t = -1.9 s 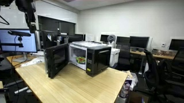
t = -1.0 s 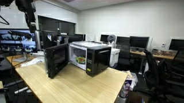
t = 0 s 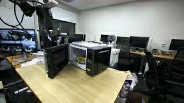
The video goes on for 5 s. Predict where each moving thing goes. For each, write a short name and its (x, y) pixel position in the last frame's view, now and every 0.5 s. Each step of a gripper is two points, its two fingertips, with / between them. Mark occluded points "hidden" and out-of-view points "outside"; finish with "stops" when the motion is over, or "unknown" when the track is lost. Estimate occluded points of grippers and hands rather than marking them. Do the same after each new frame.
black microwave door: (57, 59) (57, 59) (57, 59) (57, 59) (55, 59) (54, 58) (53, 58) (53, 58) stops
gripper: (52, 37)/(52, 38) (55, 43)/(53, 43) (56, 50)/(55, 49) (56, 54)/(54, 53) (54, 55)/(51, 53) (50, 51)/(45, 49) (47, 47)/(42, 45) (48, 47)/(44, 46) (50, 50)/(45, 49) (49, 50)/(44, 49) (46, 49)/(40, 48)

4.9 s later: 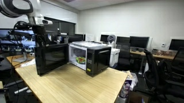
gripper: (47, 49)/(42, 48) (44, 49)/(37, 48) (41, 48)/(34, 47) (39, 48)/(33, 47) (39, 51)/(35, 49) (35, 57)/(36, 55) (34, 57)/(36, 56) (31, 59)/(35, 56) (36, 59)/(43, 53) (45, 60)/(52, 53) (49, 61)/(55, 54)

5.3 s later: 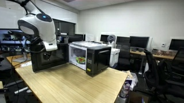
gripper: (49, 61)/(55, 53) (52, 59)/(60, 51) (55, 64)/(64, 56) (62, 65)/(68, 57) (64, 65)/(69, 56) (68, 65)/(73, 56) (71, 60)/(74, 50) (70, 54)/(70, 44) (70, 54)/(70, 43) (70, 54)/(70, 44) (71, 59)/(71, 48)

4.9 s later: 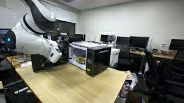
gripper: (71, 58)/(71, 48) (69, 62)/(70, 52) (70, 64)/(71, 54) (72, 64)/(73, 55) (74, 63)/(75, 54) (75, 64)/(76, 56) (76, 65)/(76, 56) (78, 64)/(78, 55) (76, 63)/(77, 55) (76, 64)/(77, 56) (78, 62)/(79, 55)

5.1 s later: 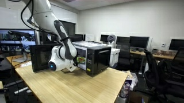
gripper: (79, 62)/(79, 54) (80, 62)/(80, 54) (80, 63)/(80, 55) (80, 62)/(80, 55) (81, 61)/(82, 54) (81, 60)/(81, 53) (81, 60)/(81, 53) (82, 59)/(82, 56) (82, 58)/(82, 58) (81, 59)/(81, 59) (80, 58)/(80, 58)

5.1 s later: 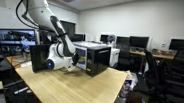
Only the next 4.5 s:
clear food container with green lid: (81, 60) (80, 60) (78, 59) (74, 58) (71, 56) (70, 49) (67, 40) (65, 30) (68, 25) (71, 26)
gripper: (79, 58)/(79, 58) (76, 58)/(76, 58) (74, 56)/(74, 55) (70, 53)/(71, 53) (69, 50)/(69, 50) (68, 43)/(68, 42) (64, 35)/(64, 34) (63, 23)/(63, 22) (65, 17)/(65, 16) (69, 19)/(69, 18)

